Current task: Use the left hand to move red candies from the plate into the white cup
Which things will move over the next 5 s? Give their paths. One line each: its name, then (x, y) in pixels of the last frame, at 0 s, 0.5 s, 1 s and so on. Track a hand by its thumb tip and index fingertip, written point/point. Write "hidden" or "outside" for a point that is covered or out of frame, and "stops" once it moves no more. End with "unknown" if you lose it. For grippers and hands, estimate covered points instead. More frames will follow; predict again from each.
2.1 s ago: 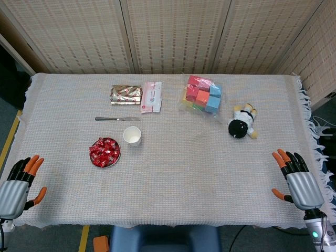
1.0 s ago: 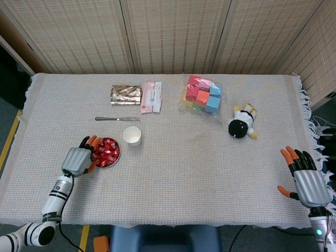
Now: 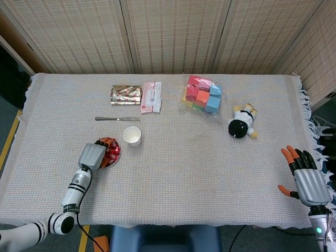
red wrapped candy: (107, 151) (107, 151) (106, 151) (106, 152) (104, 151) (103, 146) (113, 137) (130, 129) (131, 134) (134, 140) (134, 140)
left robot hand: (106, 158)/(114, 140) (106, 158)/(111, 144) (106, 158)/(108, 148) (105, 157)/(106, 151) (105, 156)/(105, 150) (103, 153)/(104, 144) (111, 143)/(113, 133) (128, 132)/(131, 121) (128, 136)/(133, 124) (117, 146)/(124, 126) (97, 166)/(102, 143)

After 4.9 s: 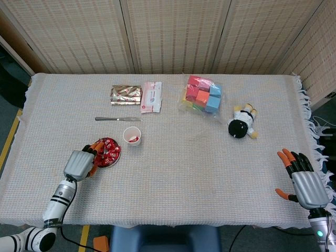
red wrapped candy: (99, 154) (99, 154) (99, 154) (100, 155) (101, 155) (102, 154) (103, 154) (107, 148) (122, 135) (141, 134) (136, 132)
red wrapped candy: (105, 162) (105, 162) (105, 162) (105, 162) (104, 161) (104, 161) (105, 161) (113, 167) (113, 167) hidden (113, 167)
red wrapped candy: (96, 157) (96, 157) (96, 157) (97, 158) hidden hidden hidden hidden (115, 144) (134, 141) (131, 140)
left robot hand: (97, 166)/(102, 143) (96, 166)/(102, 144) (95, 166)/(99, 146) (95, 165)/(98, 150) (96, 164)/(98, 154) (97, 164)/(99, 155) (99, 163)/(101, 153) (103, 155)/(104, 145) (117, 141)/(118, 131) (136, 139)/(138, 129) (131, 139)/(133, 129)

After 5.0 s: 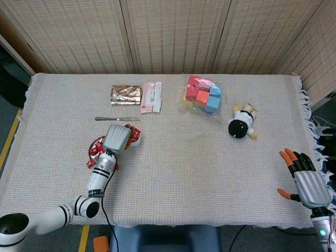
red wrapped candy: (131, 140) (132, 140) (134, 140) (126, 151) stops
left robot hand: (131, 139)/(133, 129) (132, 140)/(134, 130) (133, 138)/(135, 130) (132, 139)/(135, 130) (130, 140)/(135, 128) (118, 158)/(123, 145) (115, 175)/(121, 162) (116, 174)/(121, 163) (114, 172)/(118, 164) (112, 171)/(113, 164) (109, 173)/(111, 166)

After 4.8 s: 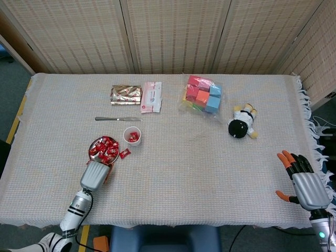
left robot hand: (110, 172)/(112, 165) (108, 175)/(109, 169) (102, 182)/(105, 174) (98, 188)/(100, 180) (96, 191)/(99, 184) (94, 194)/(100, 182) (95, 192)/(99, 183) (99, 182)/(100, 175) (114, 159)/(116, 151) (131, 140)/(135, 131) (131, 138)/(136, 125)

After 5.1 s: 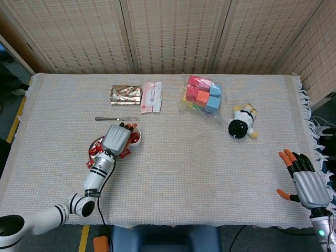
metal plate of red candies: (104, 151) (104, 151) (104, 151) (102, 152) (91, 154) (86, 156) (85, 156) (84, 152) stops
red wrapped candy: (91, 164) hidden (91, 164) (91, 164) hidden hidden hidden hidden (77, 179) (78, 180) (83, 171)
left robot hand: (130, 139)/(136, 125) (113, 153)/(119, 133) (93, 172)/(97, 153) (92, 172)/(94, 158) (90, 170)/(90, 161) (91, 170)/(92, 161) (89, 171)/(89, 163) (92, 171)/(95, 155) (79, 182)/(81, 167) (78, 184)/(79, 173) (83, 173)/(85, 163)
right robot hand: (277, 190)/(279, 153) (277, 191)/(279, 154) (274, 193)/(274, 156) stops

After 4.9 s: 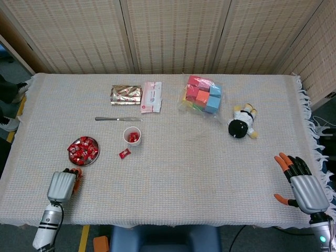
red wrapped candy: (78, 178) (101, 141) (129, 134) (132, 136) stops
left robot hand: (79, 180)/(80, 170) (101, 143)/(103, 132) (128, 135)/(130, 124) (132, 141)/(137, 127) (123, 156)/(128, 140) (119, 166)/(123, 151) (121, 164)/(125, 149) (122, 159)/(126, 146) (123, 159)/(126, 147) (125, 159)/(128, 150) (127, 159)/(130, 151)

